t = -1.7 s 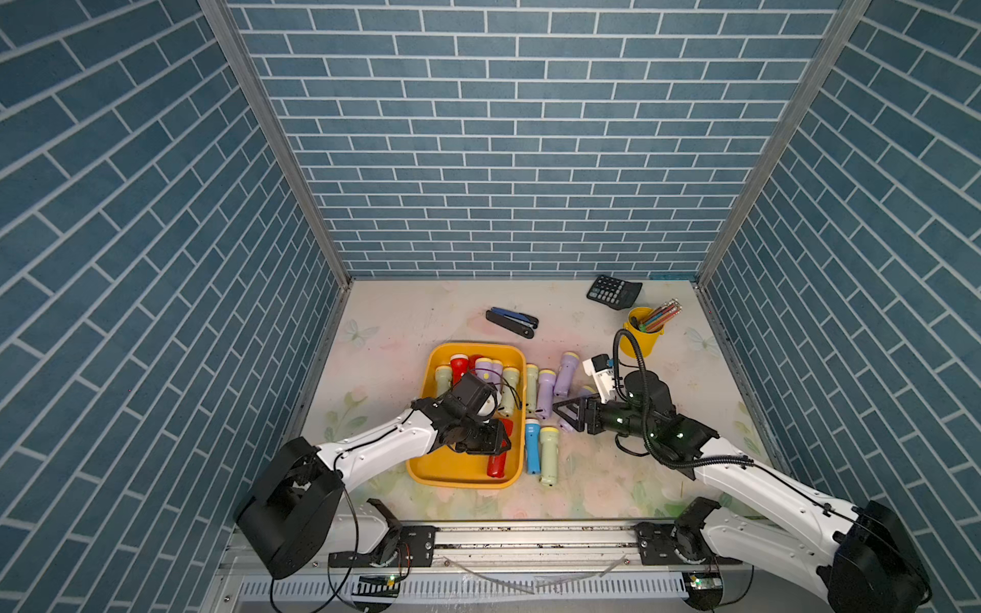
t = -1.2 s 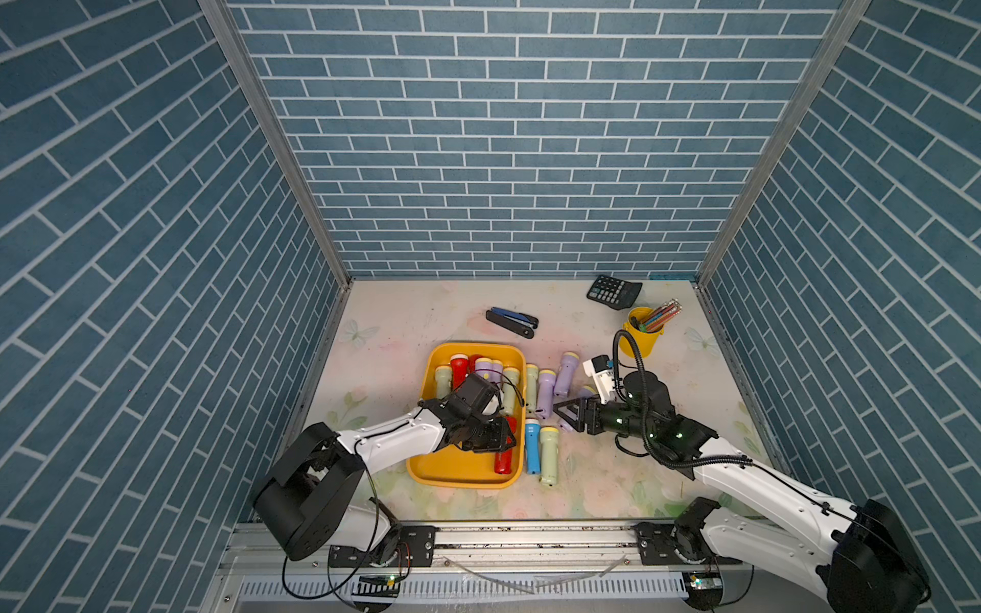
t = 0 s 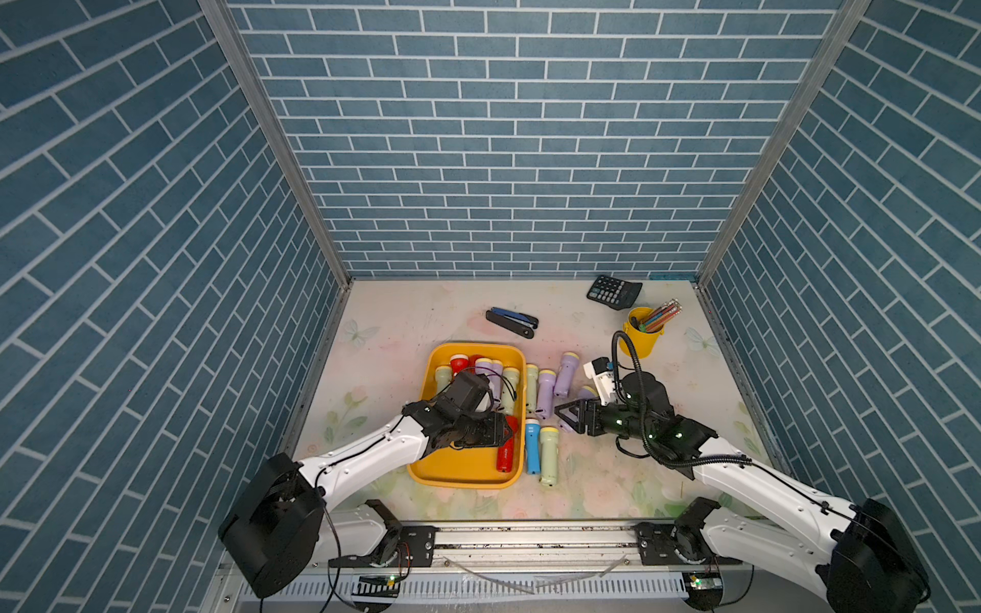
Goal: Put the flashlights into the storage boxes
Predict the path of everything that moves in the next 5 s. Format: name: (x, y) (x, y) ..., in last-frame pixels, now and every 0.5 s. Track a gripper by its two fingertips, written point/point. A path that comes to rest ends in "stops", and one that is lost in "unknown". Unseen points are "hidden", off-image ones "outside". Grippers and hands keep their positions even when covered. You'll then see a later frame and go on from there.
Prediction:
purple flashlight: (578, 406) (578, 406) (578, 406) (578, 406) (578, 406) (578, 406) (578, 406) (578, 406) (574, 392) (527, 408) (492, 428)
left gripper: (495, 441)/(512, 440) (495, 418)/(512, 415) (528, 399)/(545, 398) (554, 400)/(572, 403) (567, 407)/(587, 414) (569, 409)/(590, 415) (572, 409)/(587, 417) (570, 409)/(586, 415) (562, 401)/(577, 407) (515, 420)/(531, 424) (483, 442)/(500, 443)
right gripper: (555, 406)/(558, 412) (571, 413)/(574, 419) (591, 398)/(593, 403) (605, 396)/(607, 401) (612, 401)/(614, 407) (614, 404)/(616, 409) (615, 405)/(616, 411) (616, 406)/(618, 411) (613, 403)/(615, 409) (589, 401)/(590, 407) (572, 398)/(573, 403)

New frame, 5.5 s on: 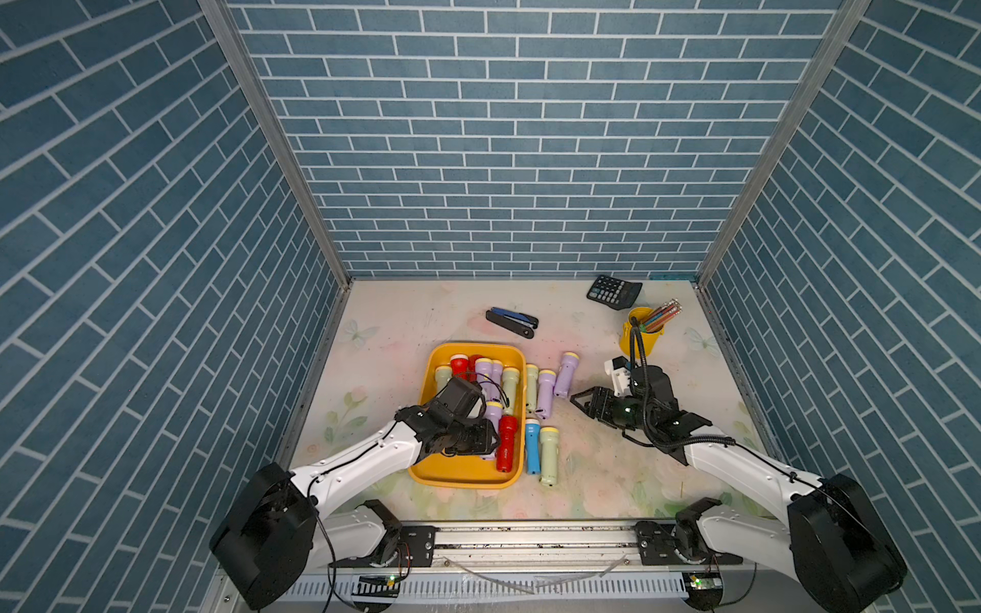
left gripper: (481, 443)/(498, 443) (481, 444)/(498, 444) (478, 447)/(495, 449) (477, 449)/(495, 451) (477, 448)/(497, 449) (477, 441)/(497, 441) (489, 419)/(508, 418) (505, 398)/(523, 397) (527, 383)/(545, 383) (548, 378)/(567, 379) (558, 379)/(578, 382)
right gripper: (570, 397)/(572, 402) (570, 397)/(572, 402) (570, 397)/(572, 402) (570, 397)/(572, 402) (570, 397)/(572, 402) (570, 397)/(572, 401) (569, 395)/(572, 400) (573, 386)/(575, 391) (585, 374)/(586, 378) (596, 373)/(597, 378) (602, 378)/(603, 383)

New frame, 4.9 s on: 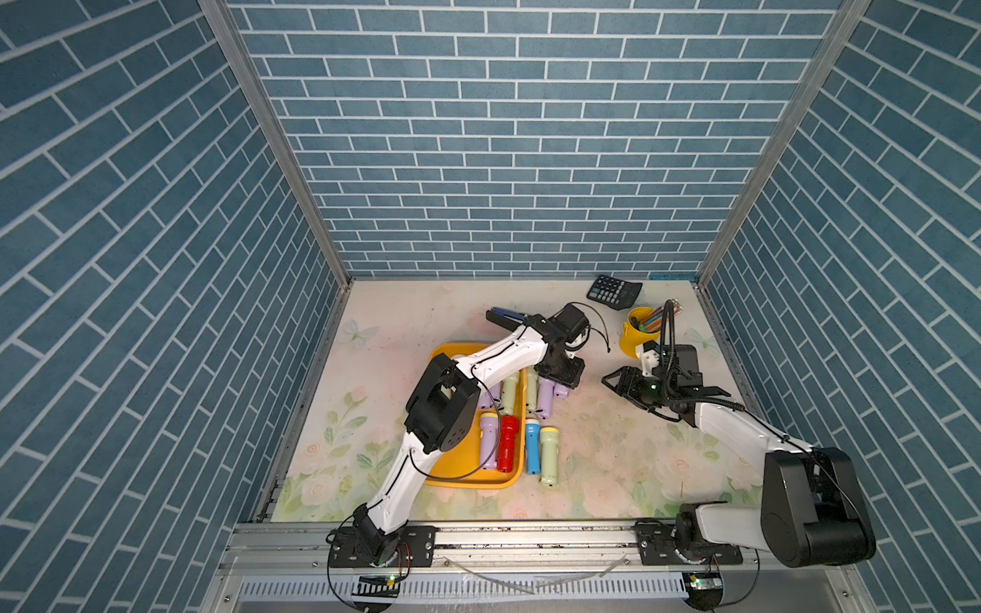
purple flashlight: (566, 374) (566, 374) (570, 374) (575, 371) (575, 367) (551, 376) (503, 403) (472, 420) (467, 434) stops
left gripper: (558, 379)/(578, 382) (558, 382)/(578, 385) (563, 383)/(579, 388) (567, 380)/(584, 385) (565, 379)/(582, 383) (536, 393)/(553, 397) (487, 426)/(504, 427) (460, 441)/(477, 443) (456, 453)/(473, 454) stops
right gripper: (601, 377)/(602, 383) (605, 380)/(607, 385) (610, 383)/(612, 389) (613, 385)/(614, 390) (612, 386)/(614, 390) (592, 386)/(594, 391) (554, 391)/(556, 395) (536, 390)/(538, 395) stops

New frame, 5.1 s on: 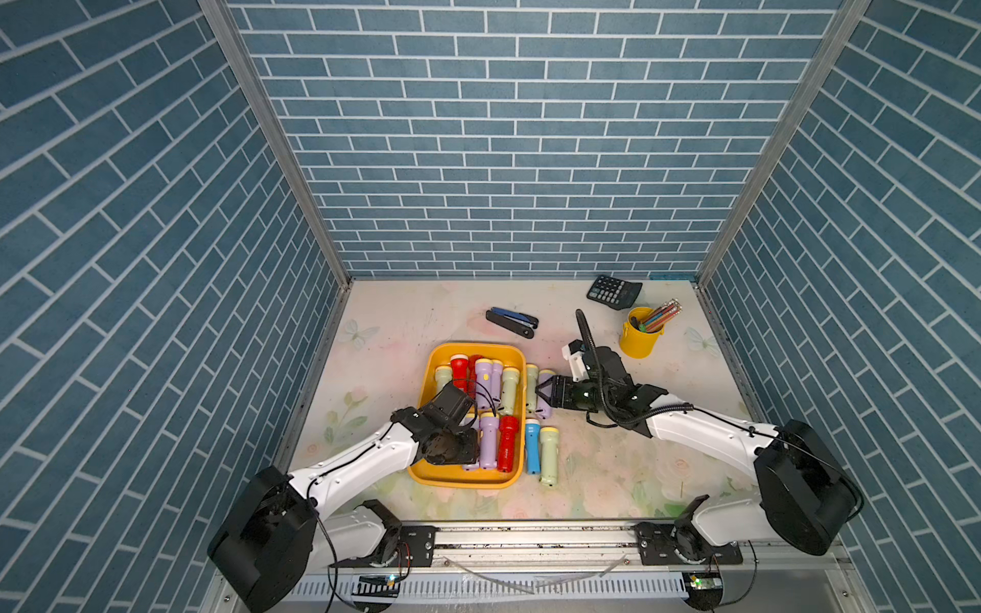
left gripper: (460, 452)/(480, 452) (461, 444)/(481, 443) (463, 435)/(481, 434) (469, 423)/(488, 422) (475, 412)/(494, 410) (494, 398)/(513, 397) (524, 392)/(544, 393) (538, 393)/(558, 394) (538, 396)/(558, 398) stops
right gripper: (535, 388)/(537, 394) (543, 391)/(544, 396) (550, 394)/(552, 398) (555, 385)/(557, 391) (560, 377)/(562, 383) (576, 374)/(578, 380) (589, 377)/(591, 383) (596, 383)/(598, 389) stops

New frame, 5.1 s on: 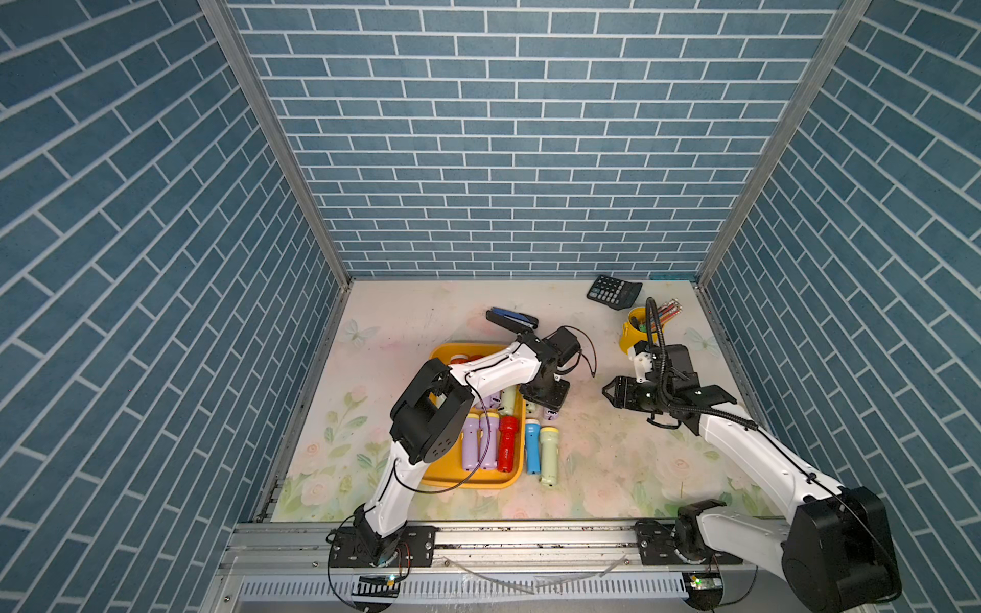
purple flashlight: (549, 394) (552, 394) (556, 392) (561, 386) (539, 385) (484, 402) (457, 421) (448, 439) (450, 443) (448, 445) (436, 448)
left gripper: (540, 402)/(559, 403) (544, 403)/(563, 405) (550, 400)/(567, 403) (550, 395)/(567, 399) (524, 402)/(541, 405) (471, 425)/(488, 426) (447, 440)/(463, 441) (440, 453)/(457, 453) (441, 454)/(459, 454) (440, 443)/(460, 441) (459, 419)/(479, 418)
right gripper: (601, 388)/(602, 394) (602, 389)/(604, 394) (604, 389)/(605, 394) (604, 383)/(605, 388) (582, 381)/(583, 386) (541, 388)/(543, 395) (528, 389)/(529, 395) (526, 387)/(528, 393) (526, 386)/(527, 392) (526, 386)/(527, 392) (540, 386)/(541, 392)

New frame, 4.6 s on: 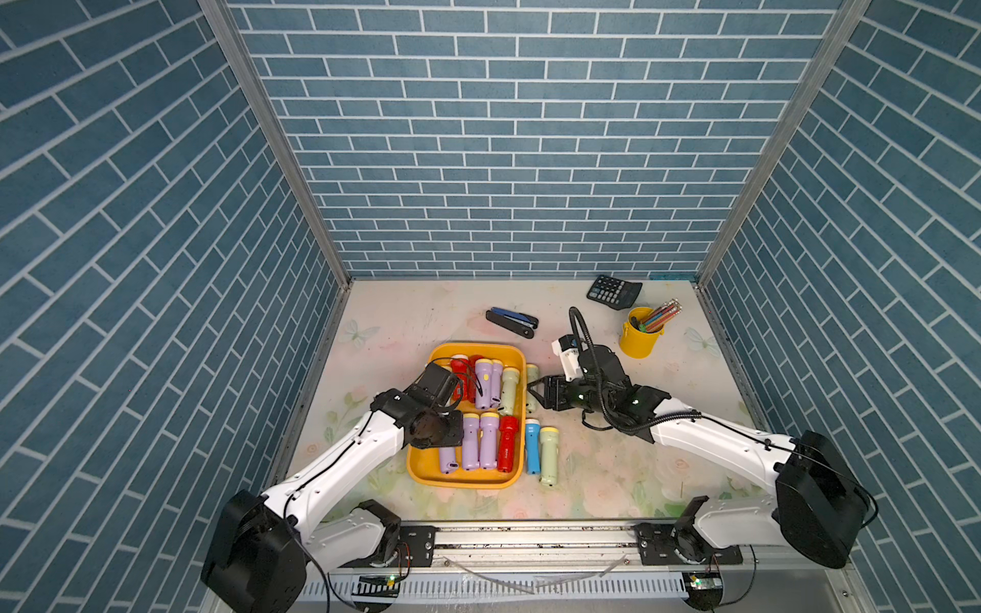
purple flashlight: (448, 446) (436, 448) (434, 449) (434, 449) (434, 449) (428, 448) (420, 447) stops
left gripper: (440, 440)/(460, 438) (472, 417)/(492, 417) (524, 411)/(544, 414) (540, 415)/(560, 419) (533, 418)/(553, 421) (525, 416)/(544, 419) (520, 410)/(540, 413) (524, 405)/(544, 408) (532, 421)/(552, 424) (541, 452)/(561, 453) (546, 456)/(566, 459)
right gripper: (526, 386)/(527, 392) (546, 389)/(547, 395) (573, 402)/(575, 408) (587, 410)/(590, 416) (587, 412)/(590, 418) (584, 414)/(587, 420) (583, 413)/(584, 419) (583, 412)/(584, 418) (583, 409)/(585, 415) (586, 408)/(588, 414) (590, 409)/(593, 415)

